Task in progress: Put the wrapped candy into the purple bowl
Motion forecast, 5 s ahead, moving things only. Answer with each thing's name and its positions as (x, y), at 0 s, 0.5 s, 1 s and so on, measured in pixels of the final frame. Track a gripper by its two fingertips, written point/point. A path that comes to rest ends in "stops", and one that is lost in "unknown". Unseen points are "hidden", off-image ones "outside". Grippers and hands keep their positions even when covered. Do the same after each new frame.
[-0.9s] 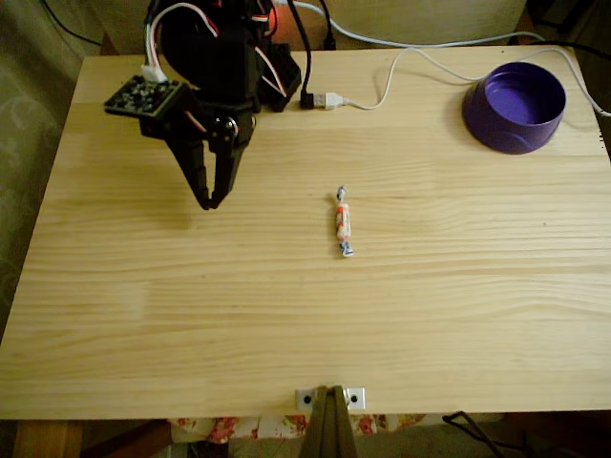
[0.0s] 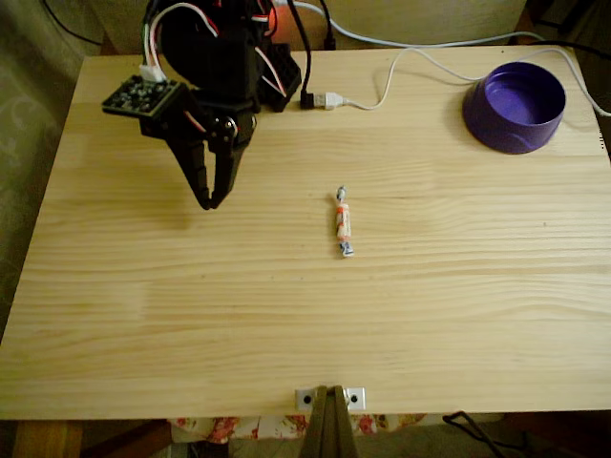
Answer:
gripper: (212, 210)/(214, 210) (220, 211)/(222, 211) (234, 210)/(236, 210) (275, 207)/(277, 207) (322, 196)/(348, 196) (343, 209)/(375, 207) (335, 221)/(367, 219) (332, 220)/(362, 220) (330, 220)/(358, 219) (330, 218)/(340, 218) (332, 214)/(343, 213)

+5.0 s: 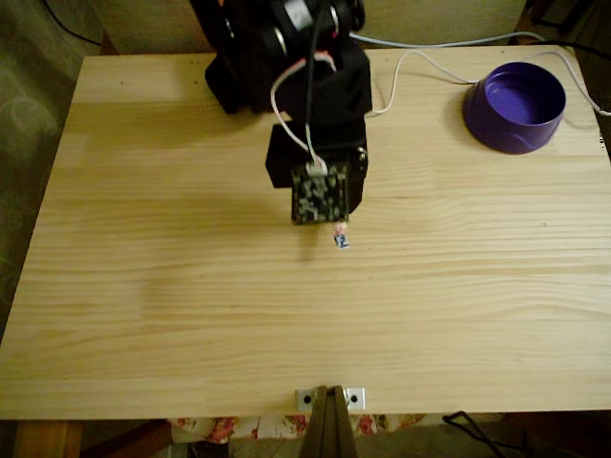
wrapped candy: (339, 211) (424, 173) (568, 28) (566, 29) (560, 52) (536, 85) (526, 95) (522, 98) stops
gripper: (332, 214)/(343, 213) (407, 192)/(422, 184) (592, 45)/(604, 28) (568, 44)/(573, 31) (545, 70)/(547, 60) (560, 67)/(562, 55) (574, 66)/(577, 50) (568, 124)/(570, 121) (348, 222)/(352, 220) (206, 230)/(209, 230) (214, 220)/(217, 221)

